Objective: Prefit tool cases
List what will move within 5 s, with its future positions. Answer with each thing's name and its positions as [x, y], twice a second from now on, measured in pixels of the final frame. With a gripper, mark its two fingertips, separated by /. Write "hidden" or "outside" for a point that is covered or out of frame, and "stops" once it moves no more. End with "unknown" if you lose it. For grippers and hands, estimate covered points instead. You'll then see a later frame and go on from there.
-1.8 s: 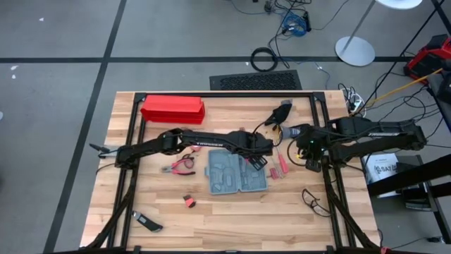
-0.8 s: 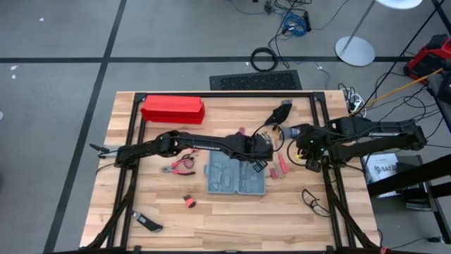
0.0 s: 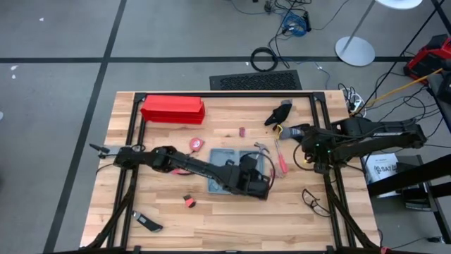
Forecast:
pink-handled hammer: [256, 161] [254, 169] [251, 170] stops
robot's left gripper: [251, 168]/[255, 170] [251, 175]/[255, 176] [248, 177]/[252, 178] [247, 175]/[251, 175] [248, 172]/[252, 173] [247, 172]/[254, 173] [248, 163]/[258, 165] [235, 145]/[241, 153] [226, 134]/[230, 141] [197, 125]/[203, 133] [228, 121]/[232, 130]
robot's right gripper: [308, 161]/[308, 157] [313, 164]/[313, 160] [314, 163]/[313, 160] [314, 163]/[313, 160] [314, 163]/[313, 160] [314, 163]/[313, 160] [314, 163]/[313, 160] [291, 158]/[291, 157] [263, 156]/[263, 156] [253, 144]/[253, 144] [253, 147]/[253, 147]

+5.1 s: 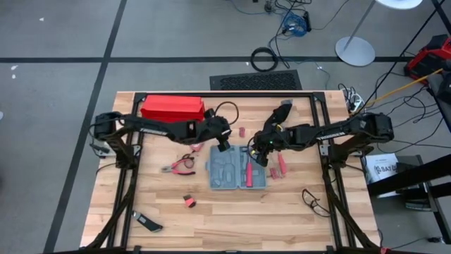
robot's left gripper: [229, 122]/[232, 130] [233, 131]/[235, 139] [234, 139]/[236, 148] [234, 144]/[236, 153] [236, 139]/[238, 147] [229, 127]/[231, 136] [224, 126]/[226, 135] [222, 129]/[224, 138] [222, 131]/[224, 139] [221, 153]/[222, 162] [232, 159]/[235, 167]
robot's right gripper: [252, 147]/[252, 147] [248, 147]/[248, 147] [247, 159]/[247, 159] [244, 160]/[244, 160] [249, 150]/[249, 150] [286, 151]/[286, 151] [276, 165]/[278, 162] [274, 165]/[276, 161] [272, 158]/[272, 158] [272, 157]/[272, 157] [265, 160]/[265, 160]

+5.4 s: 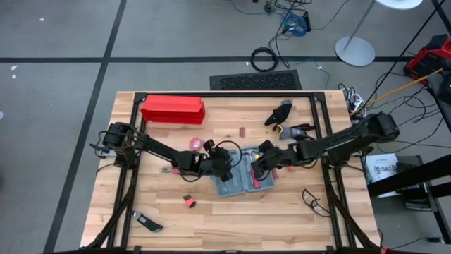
pink-handled screwdriver: [283, 157] [283, 157] [283, 157] [283, 157] [283, 157] [283, 157] [283, 157] [283, 157] [283, 157] [280, 158] [269, 168]
robot's left gripper: [229, 152]/[233, 160] [216, 144]/[221, 151] [215, 145]/[220, 152] [215, 148]/[220, 155] [217, 147]/[221, 154] [228, 140]/[229, 141] [232, 114]/[232, 116] [232, 112]/[232, 115] [232, 111]/[232, 114] [229, 103]/[229, 106] [220, 80]/[221, 83]
robot's right gripper: [251, 164]/[251, 164] [246, 169]/[246, 169] [243, 171]/[243, 171] [246, 172]/[248, 171] [246, 166]/[248, 164] [290, 149]/[290, 149] [293, 158]/[297, 154] [281, 158]/[287, 154] [278, 156]/[284, 151] [278, 156]/[280, 155] [265, 162]/[267, 162]

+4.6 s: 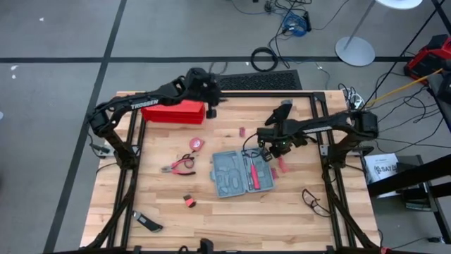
pink-handled screwdriver: [279, 158] [266, 171] stops
robot's left gripper: [228, 98]/[228, 101] [220, 80]/[220, 83] [219, 81]/[220, 84] [219, 82]/[219, 85] [217, 85]/[218, 89] [217, 87]/[217, 90] [215, 85]/[215, 89] [213, 84]/[214, 87] [215, 104]/[215, 107] [223, 130]/[223, 130] [224, 126]/[224, 126]
robot's right gripper: [276, 155]/[278, 154] [264, 165]/[266, 164] [264, 168]/[266, 167] [261, 168]/[267, 166] [276, 162]/[277, 161] [275, 156]/[281, 153] [244, 130]/[249, 127] [240, 131]/[245, 129] [242, 116]/[245, 113] [245, 122]/[245, 122] [242, 133]/[242, 133]

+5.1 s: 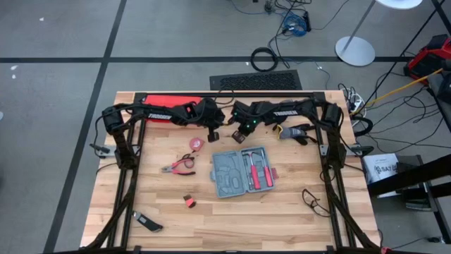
robot's left gripper: [224, 125]/[224, 125] [219, 125]/[219, 125] [227, 140]/[227, 140] [228, 146]/[228, 146] [232, 144]/[232, 144] [234, 142]/[234, 142] [235, 139]/[235, 139] [239, 128]/[239, 128] [227, 141]/[227, 141] [229, 140]/[229, 140] [232, 131]/[232, 131]
robot's right gripper: [241, 136]/[241, 136] [246, 136]/[246, 136] [270, 127]/[270, 127] [263, 141]/[263, 141] [245, 134]/[245, 134] [240, 140]/[240, 140] [238, 144]/[238, 144] [233, 135]/[233, 135] [242, 135]/[242, 135] [238, 138]/[238, 138] [238, 141]/[238, 141]

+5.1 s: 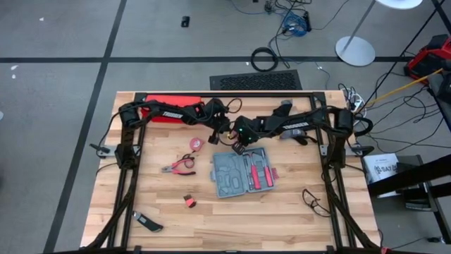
robot's left gripper: [231, 131]/[231, 131] [229, 113]/[229, 113] [217, 90]/[217, 90] [214, 92]/[214, 92] [213, 93]/[213, 93] [213, 94]/[213, 94] [212, 98]/[212, 98] [212, 125]/[212, 125] [216, 129]/[216, 129] stops
robot's right gripper: [238, 140]/[238, 140] [236, 138]/[237, 135] [229, 132]/[235, 128] [231, 132]/[237, 128] [235, 135]/[239, 133] [236, 133]/[238, 131] [238, 134]/[238, 134] [239, 140]/[239, 140] [234, 144]/[239, 140] [237, 141]/[238, 141] [239, 134]/[239, 134]

